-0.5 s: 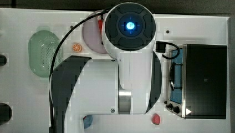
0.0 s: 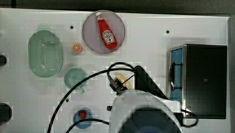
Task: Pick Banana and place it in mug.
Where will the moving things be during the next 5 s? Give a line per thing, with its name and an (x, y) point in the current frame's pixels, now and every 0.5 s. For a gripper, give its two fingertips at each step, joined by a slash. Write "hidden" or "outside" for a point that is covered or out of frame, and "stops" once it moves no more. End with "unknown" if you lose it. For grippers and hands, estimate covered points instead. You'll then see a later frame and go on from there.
yellow peeled banana: (123, 82) hidden hidden (123, 82) (123, 82) (123, 82) (124, 83) (125, 84) hidden (76, 91) (70, 90)
gripper: (137, 110)/(120, 88) (138, 86)/(120, 71) (131, 91)/(115, 86) (133, 83)/(118, 81) (132, 83)/(118, 81) (127, 81)/(120, 80) (130, 87)/(122, 86) (133, 83)/(123, 81) (96, 87)/(87, 84) (66, 93)/(58, 89) (68, 87)/(60, 83)

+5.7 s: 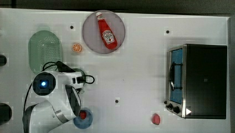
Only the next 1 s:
gripper: (76, 87)/(64, 79) (78, 83)/(63, 72) (107, 83)/(92, 65)

